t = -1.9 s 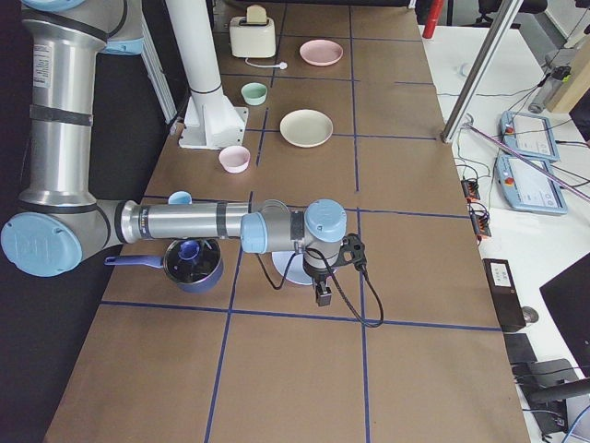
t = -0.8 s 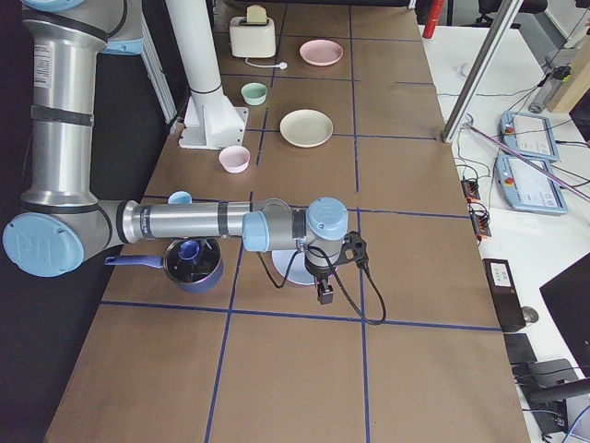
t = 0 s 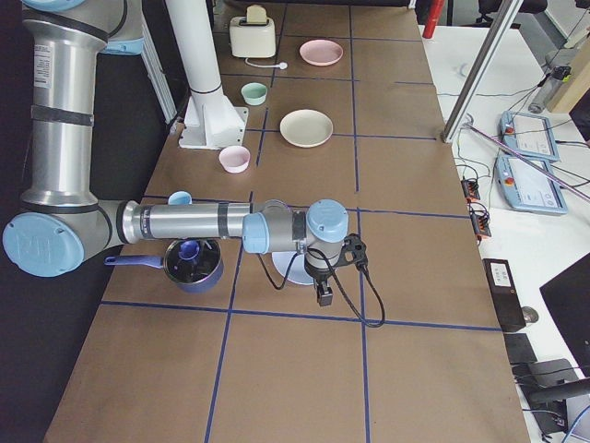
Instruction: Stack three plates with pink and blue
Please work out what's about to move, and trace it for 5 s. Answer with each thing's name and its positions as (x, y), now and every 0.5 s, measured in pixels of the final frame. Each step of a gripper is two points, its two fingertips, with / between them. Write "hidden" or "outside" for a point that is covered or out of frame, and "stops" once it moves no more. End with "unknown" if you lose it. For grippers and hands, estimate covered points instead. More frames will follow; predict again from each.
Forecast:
pink plate: (321, 53) (321, 53) (321, 53) (321, 53) (321, 53) (322, 53) (325, 55) (328, 58) (327, 73) (319, 92) (308, 111)
robot's left gripper: outside (322, 2)/(320, 8) (323, 18)/(322, 25) (321, 30)/(322, 36) (322, 36)/(321, 42) (322, 39)/(321, 46) (320, 44)/(320, 47) (324, 46)/(324, 47) (329, 55)/(329, 55) (312, 85)/(312, 85) (304, 99)/(304, 99)

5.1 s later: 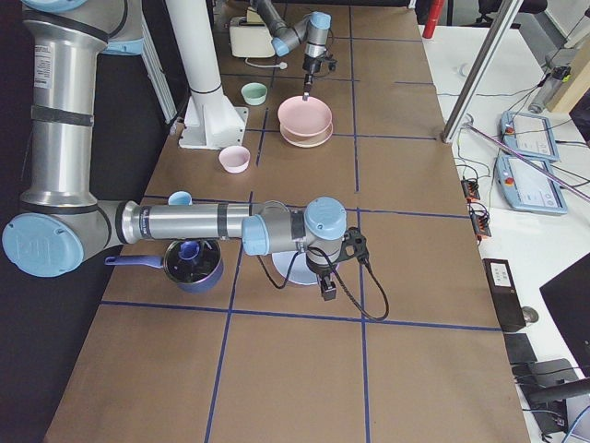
light blue plate: (303, 260) (303, 260) (304, 258) (305, 255) (309, 243) (318, 216) (326, 189) (322, 155) (317, 121) (308, 125) (306, 126)
robot's left gripper: (304, 101)/(304, 101) (310, 97)/(310, 100) (314, 77)/(315, 81) (313, 74)/(314, 77) (313, 73)/(315, 76) (313, 72)/(315, 76) (311, 68)/(313, 71) (313, 65)/(315, 68) stops
robot's right gripper: (315, 264)/(325, 293) (314, 264)/(324, 293) (310, 255)/(317, 283) (309, 269)/(313, 296) (309, 268)/(310, 292) (309, 276)/(309, 284) (324, 222)/(324, 223) (328, 155)/(327, 157) (312, 141)/(311, 142) (307, 137)/(306, 139) (310, 128)/(307, 145)

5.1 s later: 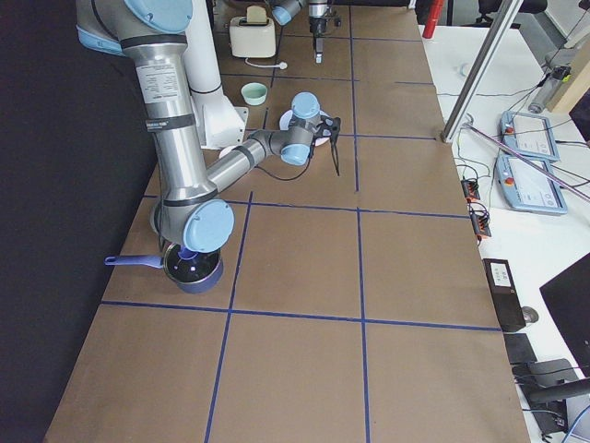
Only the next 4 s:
robot's left gripper: (316, 60)/(318, 64) (322, 37)/(320, 44) (330, 5)/(325, 13) outside/(320, 1) outside/(319, 2) outside/(318, 2) stops
robot's right gripper: (314, 132)/(310, 154) (332, 190)/(333, 216) (328, 257)/(336, 287) (321, 281)/(331, 313) stops

